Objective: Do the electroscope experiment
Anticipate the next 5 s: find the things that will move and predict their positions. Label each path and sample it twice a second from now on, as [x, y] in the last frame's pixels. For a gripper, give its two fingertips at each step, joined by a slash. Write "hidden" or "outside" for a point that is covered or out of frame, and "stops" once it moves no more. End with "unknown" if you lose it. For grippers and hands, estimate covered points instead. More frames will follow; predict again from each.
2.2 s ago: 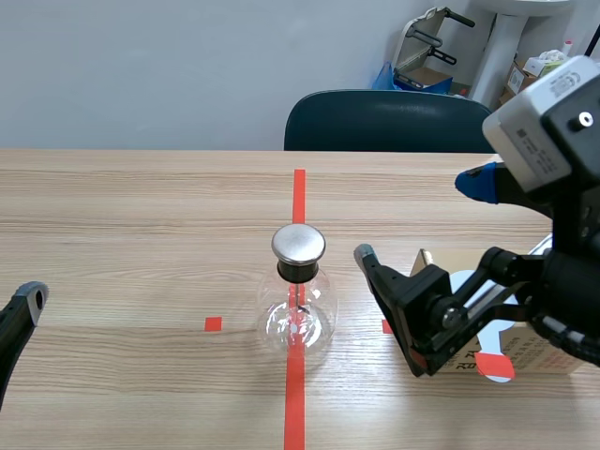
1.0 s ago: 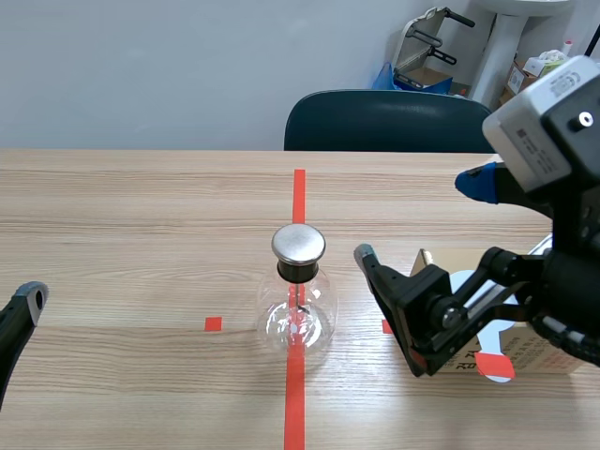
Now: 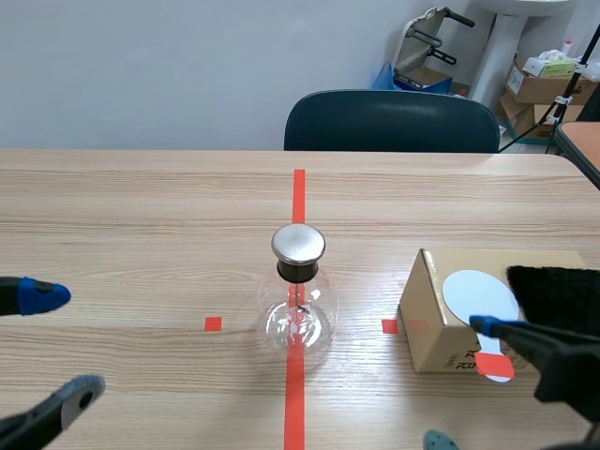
robot's left gripper: [70, 307]/[98, 378] [94, 346]/[105, 447] [98, 358]/outside [101, 371]/outside stops
robot's right gripper: [432, 448]/[475, 343] [474, 412]/[525, 335] [464, 387]/[510, 315] [470, 387]/[516, 317] [485, 359]/[491, 350] [488, 355]/[488, 354] stops

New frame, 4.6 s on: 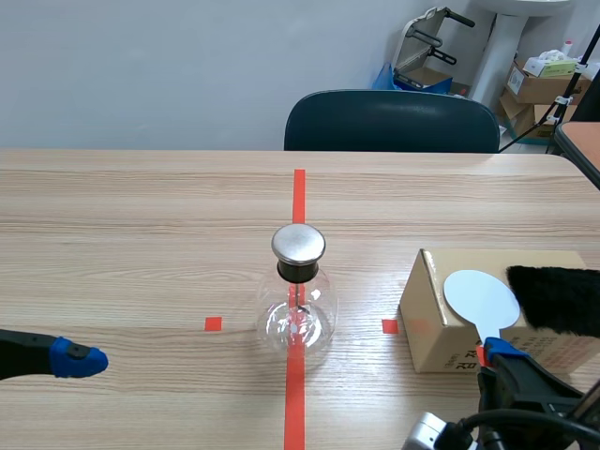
white plastic paddle with red tape: [485, 315] [485, 315] [485, 315] [485, 314] [500, 299] [512, 159] [410, 184] [396, 217] [394, 225] stops
robot's left gripper: [101, 371]/outside [101, 371]/outside [101, 371]/outside [101, 371]/outside [108, 364]/outside [144, 349]/[146, 354] [163, 322]/[163, 322] [186, 345]/[186, 345] [195, 346]/[195, 346] [213, 347]/[213, 347] [223, 348]/[223, 348]
robot's right gripper: [488, 355]/[488, 354] [488, 355]/[488, 354] [488, 355]/[488, 354] [488, 355]/[488, 354] [508, 328]/[509, 327] [510, 194]/[511, 193] [410, 227]/[411, 226] [397, 259]/[398, 258] stops

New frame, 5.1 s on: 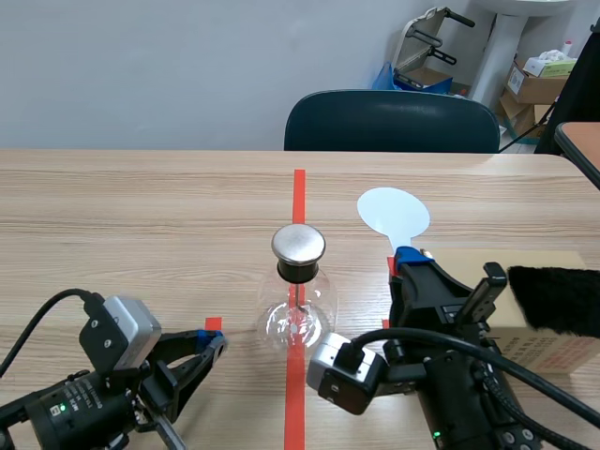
white plastic paddle with red tape: [397, 227] [397, 227] [397, 227] [397, 227] [397, 227] [397, 227] [397, 227] [397, 227] [397, 227] [387, 228] [347, 232]
robot's left gripper: [223, 339]/[223, 339] [221, 317]/[221, 317] [221, 318]/[221, 318] [221, 318]/[221, 318] [221, 318]/[221, 318] [221, 318]/[221, 318] [221, 318]/[221, 318] [221, 318]/[221, 318] [221, 323]/[221, 323] stops
robot's right gripper: [399, 263]/[399, 262] [399, 263]/[399, 262] [399, 263]/[399, 262] [399, 263]/[399, 262] [399, 263]/[399, 262] [399, 263]/[399, 262] [399, 263]/[399, 262] [399, 263]/[399, 262] [399, 263]/[399, 262] [398, 263]/[399, 262] [343, 276]/[343, 275]

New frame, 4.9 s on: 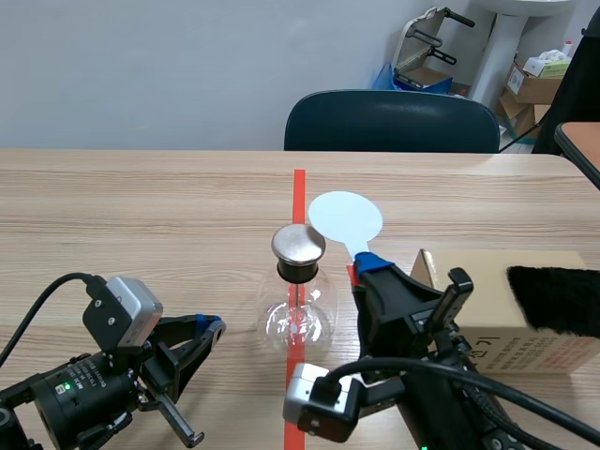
white plastic paddle with red tape: [350, 232] [335, 235] [321, 239] [336, 237] [352, 234] [358, 234] [327, 243] [295, 251] [347, 236] [410, 232] [434, 230]
robot's right gripper: [358, 271]/[359, 270] [314, 289]/[314, 288] [337, 278]/[337, 277] [397, 267]/[397, 266] [413, 265]/[414, 264] [357, 275]/[357, 274] [316, 293]/[316, 292] [315, 294]/[315, 293] [361, 274]/[361, 273] [422, 265]/[422, 264] [432, 265]/[432, 264]

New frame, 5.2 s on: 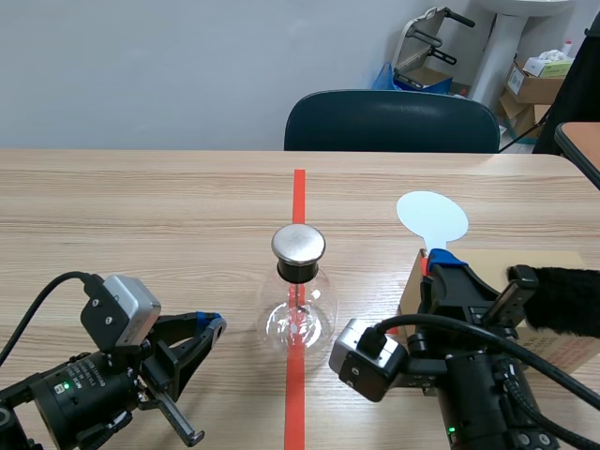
white plastic paddle with red tape: [434, 230] [434, 230] [434, 230] [434, 230] [434, 228] [433, 219] [461, 232] [530, 279] [587, 314] [596, 325] [593, 330]
robot's left gripper: [221, 321]/[221, 321] [221, 321]/[221, 321] [221, 321]/[221, 321] [221, 321]/[221, 321] [221, 321]/[221, 321] [221, 321]/[221, 321] [221, 321]/[221, 321] [221, 322]/[221, 322] [176, 384]/[191, 410] [146, 400]/[157, 439] [144, 391]/[155, 442]
robot's right gripper: [432, 265]/[432, 264] [432, 265]/[432, 264] [432, 265]/[432, 264] [432, 265]/[432, 264] [432, 265]/[432, 264] [432, 265]/[432, 264] [451, 241]/[452, 240] [549, 329]/[550, 328] outside outside outside

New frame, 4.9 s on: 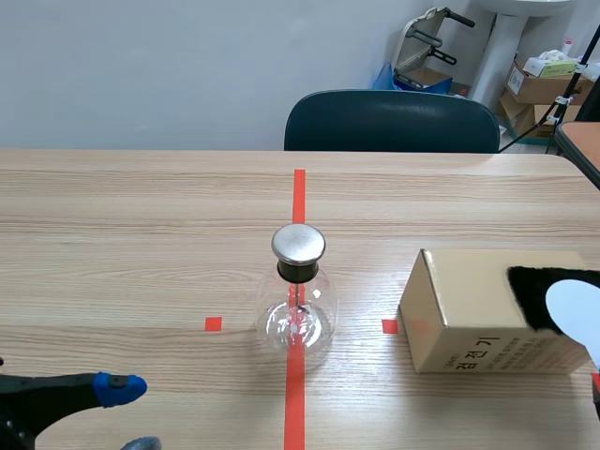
white plastic paddle with red tape: [592, 330] [596, 330] [598, 329] [598, 326] [595, 330] [589, 339] hidden hidden [593, 343] [553, 346] [549, 344]
robot's left gripper: [141, 390]/[153, 437] [118, 375]/[126, 424] [121, 384]/[128, 444] [121, 386]/[127, 448] [119, 378]/[125, 440] stops
robot's right gripper: outside [571, 390]/[572, 389] [563, 392]/[564, 391] [586, 391]/[587, 390] outside outside outside outside [582, 405]/[583, 404] [560, 406]/[560, 405] [595, 401]/[596, 400]

